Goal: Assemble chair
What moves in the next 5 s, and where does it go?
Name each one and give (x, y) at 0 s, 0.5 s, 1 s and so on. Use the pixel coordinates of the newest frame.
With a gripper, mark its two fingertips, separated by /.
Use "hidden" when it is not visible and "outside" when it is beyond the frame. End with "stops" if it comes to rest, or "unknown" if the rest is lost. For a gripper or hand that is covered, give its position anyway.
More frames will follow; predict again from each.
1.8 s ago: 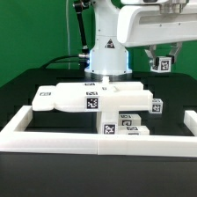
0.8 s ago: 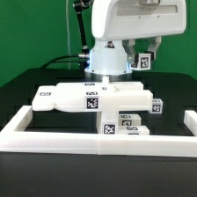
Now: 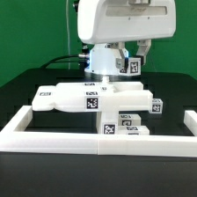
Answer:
white cube nut with tags: (130, 66) (119, 68) (117, 70) (112, 74) (111, 77) (112, 79) (113, 80) (113, 80) (113, 80) (115, 81) (116, 81)
gripper: (124, 67)/(136, 65) (115, 69)/(126, 67) (112, 71)/(123, 69) (105, 77)/(116, 75) (105, 79)/(117, 76) (108, 82)/(119, 79) (109, 82)/(120, 79) (108, 82)/(120, 79) (108, 82)/(120, 79) (107, 81)/(122, 80) (107, 81)/(123, 80)

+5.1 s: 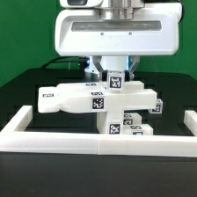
white cube nut with tags: (116, 81) (117, 81) (120, 81) (125, 81) (127, 82) (127, 82) (127, 82) (127, 82) (127, 82) (127, 82) (130, 82)
white chair assembly: (102, 103) (103, 103) (105, 103) (107, 104) (107, 104) (107, 104) (107, 104) (107, 104) (107, 104) (108, 104) (112, 105)
gripper: (107, 81)/(124, 81) (109, 80)/(125, 81) (113, 80)/(127, 82) (117, 80)/(131, 83) (112, 79)/(143, 83) (112, 81)/(149, 81) (112, 83)/(147, 80) (109, 84)/(141, 79) (118, 82)/(132, 80) (118, 82)/(133, 81) (120, 83)/(137, 82)

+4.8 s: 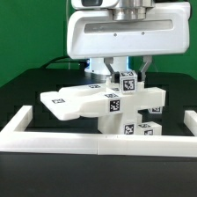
white cube nut with tags: (128, 82) (133, 83) (139, 83) (149, 84) (153, 84) (154, 84) (154, 84) (154, 84) (154, 84) (155, 84) (157, 85)
white chair assembly: (109, 104) (118, 105) (126, 105) (138, 105) (141, 105) (141, 105) (141, 105) (141, 105) (141, 105) (142, 105) (146, 106)
gripper: (119, 82)/(136, 81) (122, 83)/(138, 83) (129, 82)/(143, 84) (139, 83)/(150, 84) (146, 83)/(155, 85) (138, 82)/(168, 84) (137, 84)/(174, 83) (137, 85)/(175, 82) (141, 85)/(169, 82) (147, 85)/(164, 83) (148, 85)/(165, 85)

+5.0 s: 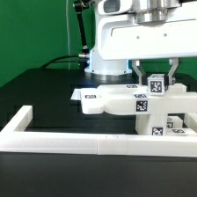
white cube nut with tags: (157, 85) (163, 85) (169, 85) (170, 85) (170, 85) (170, 85) (170, 85) (170, 85) (170, 85) (169, 85) (171, 86)
white chair assembly: (146, 106) (151, 106) (156, 105) stops
gripper: (148, 85)/(165, 85) (154, 85)/(167, 86) (162, 84)/(169, 86) (163, 84)/(168, 87) (159, 83)/(181, 86) (155, 85)/(190, 85) (153, 86)/(191, 84) (151, 87)/(188, 84) (160, 86)/(178, 85) (161, 86)/(178, 85) (163, 86)/(177, 87)

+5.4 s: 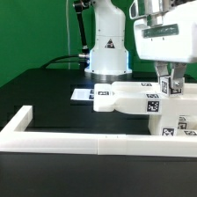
gripper: (166, 86)/(174, 88) (170, 85)/(171, 88) (169, 86)/(168, 89) (165, 85)/(178, 90) (158, 86)/(188, 88) (158, 85)/(194, 85) (155, 88)/(192, 85) (163, 87)/(180, 86) (166, 87)/(181, 88) (170, 87)/(179, 89) (173, 86)/(176, 89)

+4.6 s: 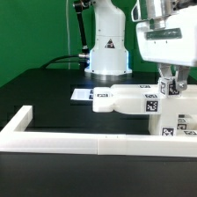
gripper: (170, 87)/(179, 89) (173, 86)/(176, 89) (174, 86)/(174, 90) (169, 85)/(182, 90) (160, 85)/(189, 88) (153, 84)/(191, 85) (150, 86)/(188, 85) (161, 86)/(178, 85) (163, 85)/(179, 86) (167, 85)/(176, 86) (171, 85)/(173, 87)

